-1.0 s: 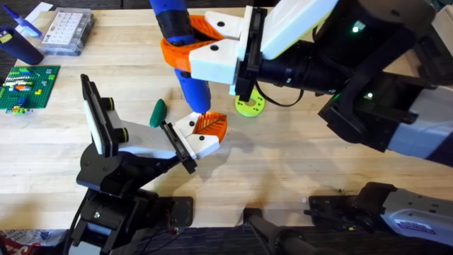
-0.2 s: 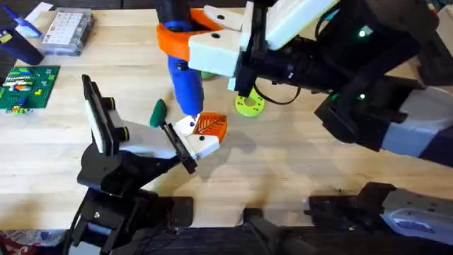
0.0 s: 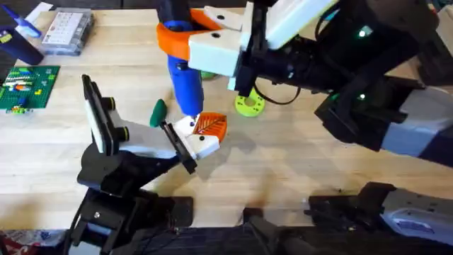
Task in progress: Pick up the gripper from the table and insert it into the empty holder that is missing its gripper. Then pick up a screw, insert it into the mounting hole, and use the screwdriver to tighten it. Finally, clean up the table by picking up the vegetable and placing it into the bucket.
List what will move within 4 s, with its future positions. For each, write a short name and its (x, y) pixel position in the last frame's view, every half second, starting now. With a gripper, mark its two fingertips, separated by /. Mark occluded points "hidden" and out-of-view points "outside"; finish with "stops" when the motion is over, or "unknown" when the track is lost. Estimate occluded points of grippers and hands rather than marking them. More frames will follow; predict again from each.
blue electric screwdriver: (178, 42) (160, 52) (153, 55) (155, 57) (156, 60) (158, 63) (158, 64) (157, 57) (156, 45)
right gripper: (157, 30)/(168, 17) (137, 55)/(146, 33) (131, 62)/(140, 36) (134, 64)/(143, 39) (136, 66)/(145, 41) (139, 68)/(147, 44) (139, 68)/(147, 45) (137, 62)/(146, 39) (134, 52)/(144, 28)

